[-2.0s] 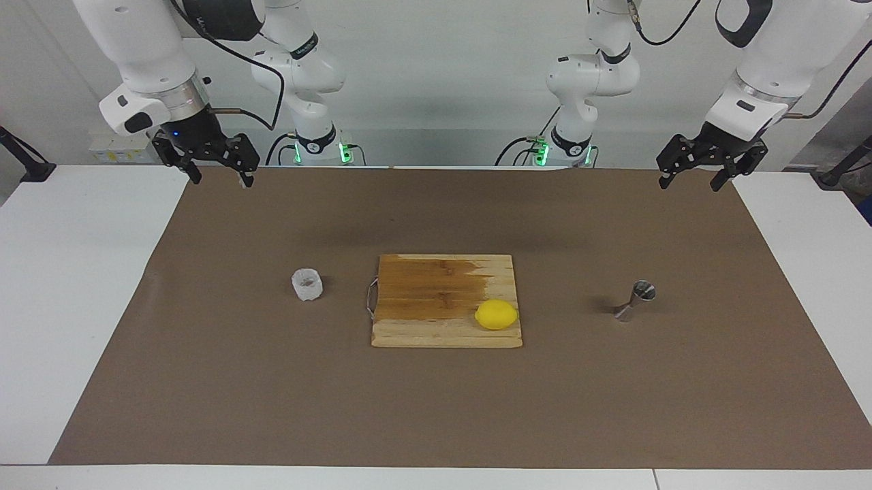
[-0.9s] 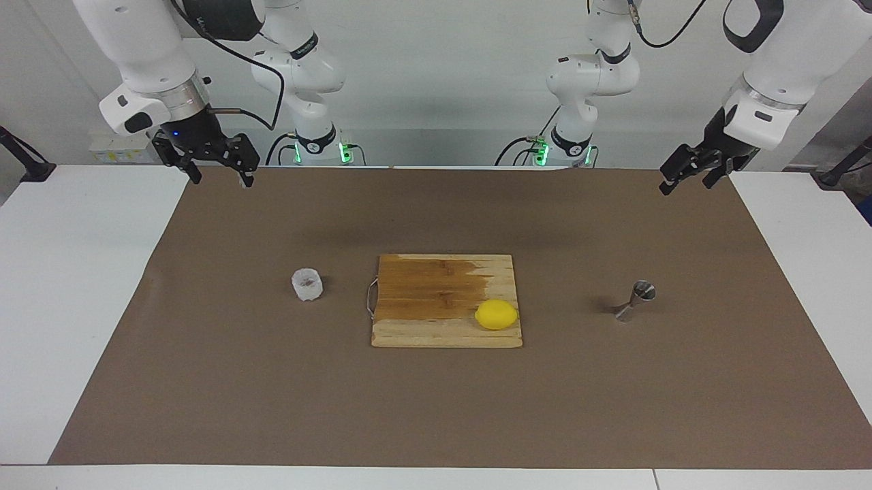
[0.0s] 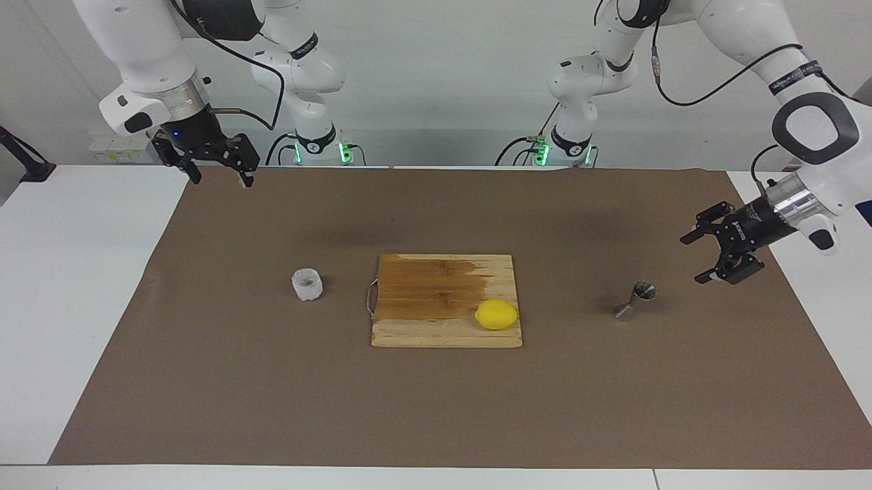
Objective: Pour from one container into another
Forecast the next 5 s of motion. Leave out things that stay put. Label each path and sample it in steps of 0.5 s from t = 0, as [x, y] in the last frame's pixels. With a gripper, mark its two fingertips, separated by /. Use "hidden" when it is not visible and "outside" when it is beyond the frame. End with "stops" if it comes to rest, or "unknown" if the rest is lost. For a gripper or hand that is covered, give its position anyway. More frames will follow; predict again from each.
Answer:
metal jigger: [634, 301] [634, 301] [634, 301] [634, 301] [634, 301] [632, 300] [631, 294] [578, 282] [516, 272] [454, 272] [438, 276]
robot's left gripper: [702, 281]/[686, 245] [714, 320]/[690, 284] [671, 329]/[650, 295] [656, 327]/[635, 294] [647, 318]/[625, 286] [635, 309]/[624, 294] [633, 302]/[627, 294] [593, 291]/[588, 282] [512, 282]/[509, 273] [447, 282]/[444, 273] [437, 288]/[434, 279]

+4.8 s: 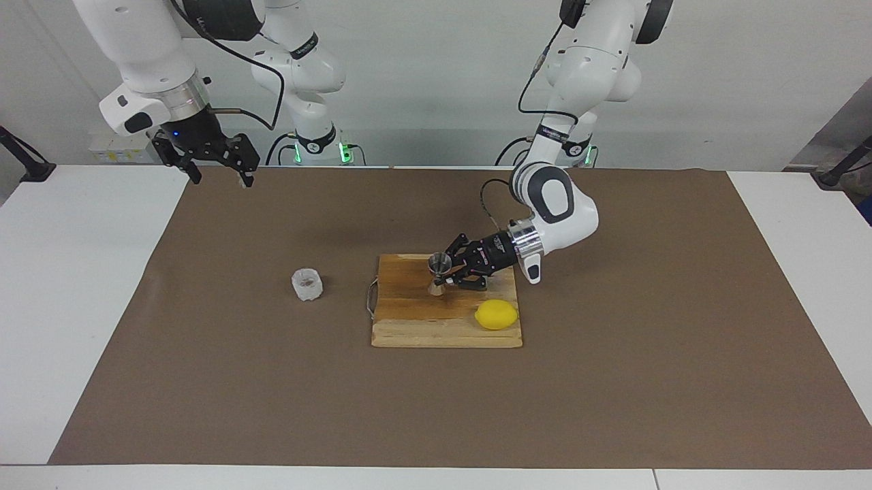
robot's left gripper: [437, 284]/[433, 275] [438, 293]/[435, 284] [441, 292]/[438, 284] [451, 302]/[440, 273] [464, 293]/[459, 264] [481, 275]/[492, 256] [540, 269]/[566, 259] [613, 254]/[651, 253] [660, 221]/[705, 220] [666, 203]/[715, 203] [653, 197]/[700, 197]
robot's right gripper: [200, 179]/[249, 183] [200, 179]/[249, 183] [200, 179]/[249, 183] [200, 179]/[249, 183] [200, 179]/[249, 183] [200, 179]/[249, 183] [200, 179]/[249, 183] [200, 179]/[249, 183] [200, 179]/[249, 182] [200, 169]/[248, 171] [199, 199]/[243, 176]

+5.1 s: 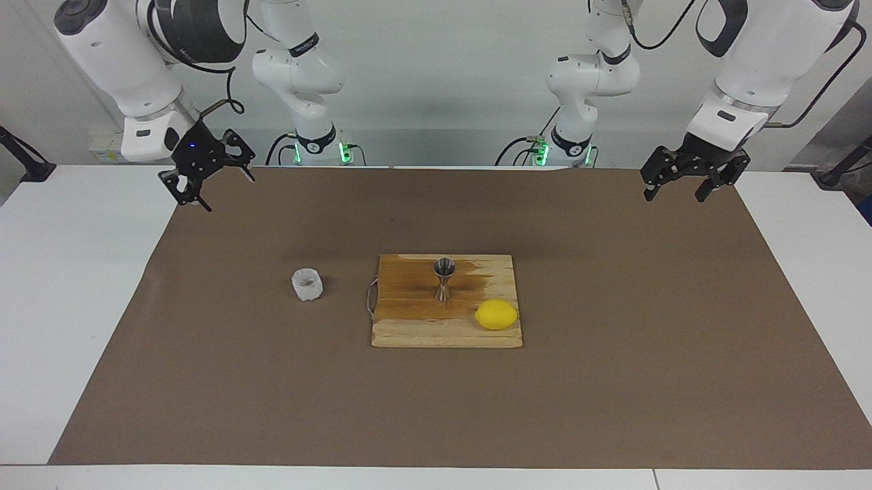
small white translucent cup: [307, 284] [307, 284] [307, 284] [307, 284] [307, 284] [328, 283] [366, 273] [396, 265] [413, 259] [419, 263] [422, 265]
robot's right gripper: [212, 208]/[251, 180] [252, 246]/[273, 211] [272, 285]/[286, 251] [298, 300]/[308, 267] [313, 301]/[318, 278] [332, 301]/[337, 284] [369, 289]/[373, 271] [398, 280]/[398, 263] [421, 272]/[417, 257] [425, 278]/[419, 265] [427, 279]/[421, 267]

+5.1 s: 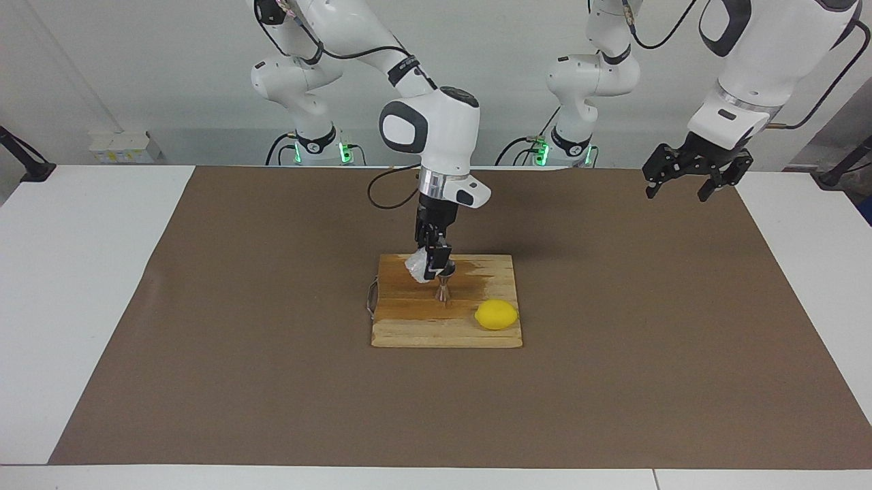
small white translucent cup: [422, 265] [425, 264] [410, 262] [387, 262] [326, 274] [305, 276] [309, 286] stops
robot's left gripper: [653, 194]/[701, 196] [653, 194]/[701, 196] [653, 194]/[701, 196] [653, 194]/[701, 196] [653, 194]/[701, 196] [653, 194]/[701, 196] [650, 194]/[699, 196] [651, 188]/[700, 191] [647, 177]/[696, 180] stops
robot's right gripper: [428, 279]/[422, 267] [431, 278]/[427, 266] [431, 269]/[430, 256] [389, 279]/[391, 262] [330, 290]/[336, 273] [312, 290]/[318, 274] [316, 302]/[323, 283] [293, 292]/[309, 260] [280, 274]/[308, 246] [263, 250]/[302, 235] [211, 194]/[258, 195]

